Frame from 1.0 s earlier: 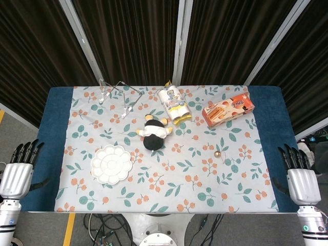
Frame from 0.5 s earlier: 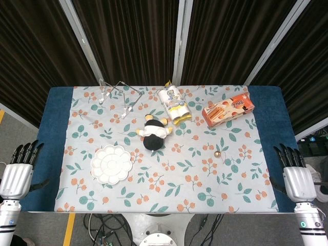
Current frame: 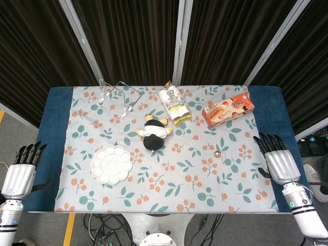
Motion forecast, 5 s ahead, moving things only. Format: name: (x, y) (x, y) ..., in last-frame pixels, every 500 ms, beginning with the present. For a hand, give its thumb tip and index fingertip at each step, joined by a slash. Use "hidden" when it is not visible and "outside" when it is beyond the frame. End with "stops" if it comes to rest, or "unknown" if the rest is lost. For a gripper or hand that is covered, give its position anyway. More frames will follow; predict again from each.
right robot hand: (258, 168)/(253, 136) (239, 161)/(227, 133) (230, 158)/(217, 131) (223, 158)/(213, 139) (219, 158)/(211, 143) (219, 155)/(213, 147) (219, 154)/(216, 149) (218, 153)/(216, 150) stops

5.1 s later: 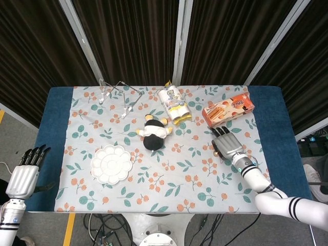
small gold bell: (216, 153) (211, 151) (209, 141) (213, 137) (216, 134) (220, 133) (218, 140) (225, 135) (222, 146) (224, 154) (225, 158)
right robot hand: (218, 152)/(217, 151) (214, 150)/(212, 149) (213, 141)/(212, 139) (217, 138)/(215, 136) (220, 135)/(219, 133) (224, 134)/(223, 132) (222, 140)/(221, 138) (228, 136)/(227, 134) (226, 145)/(224, 143) (228, 153)/(226, 152) (228, 158)/(226, 156)

